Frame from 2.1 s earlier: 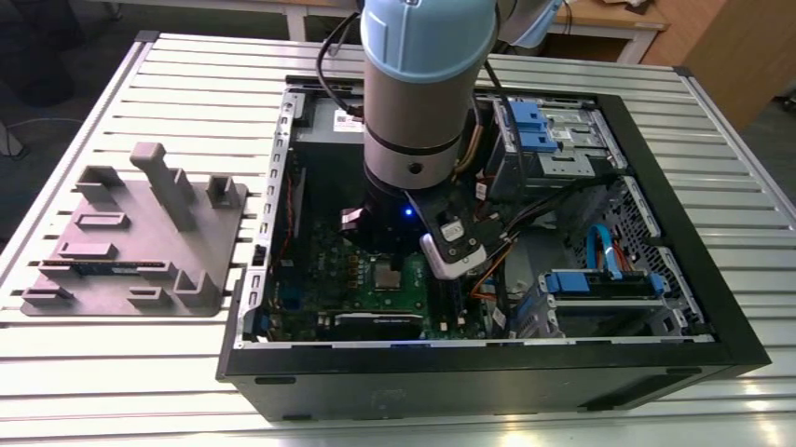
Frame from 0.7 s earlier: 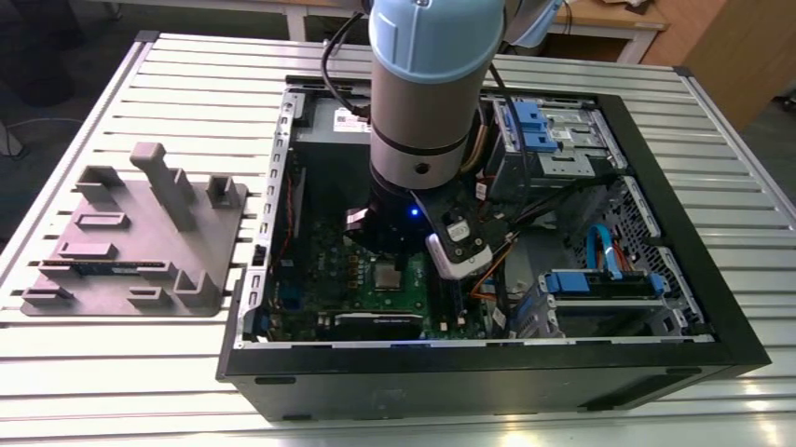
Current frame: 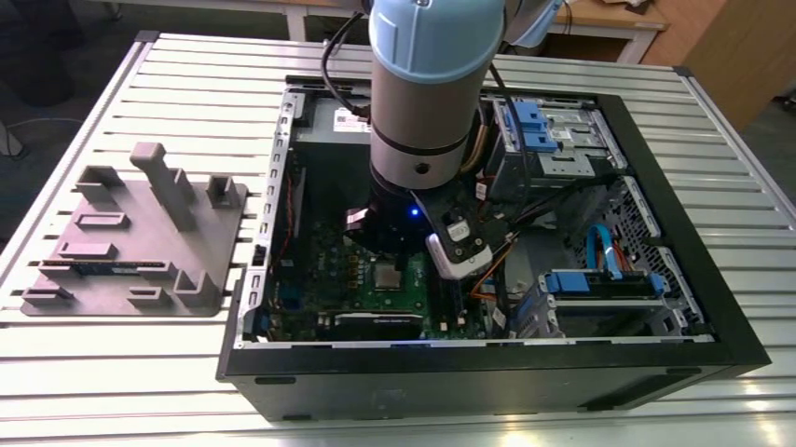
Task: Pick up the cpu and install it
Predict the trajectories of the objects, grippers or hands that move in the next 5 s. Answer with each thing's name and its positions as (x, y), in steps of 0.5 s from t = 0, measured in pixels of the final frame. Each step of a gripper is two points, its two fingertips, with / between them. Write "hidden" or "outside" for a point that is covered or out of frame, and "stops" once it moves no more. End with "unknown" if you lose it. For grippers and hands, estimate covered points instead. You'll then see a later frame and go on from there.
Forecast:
gripper: (406, 274)/(406, 274) (407, 274)/(406, 274) (411, 274)/(411, 274) (416, 272)/(415, 272) (418, 266)/(418, 266) (419, 261)/(419, 261) (420, 257)/(420, 257) (424, 254)/(424, 254) stops

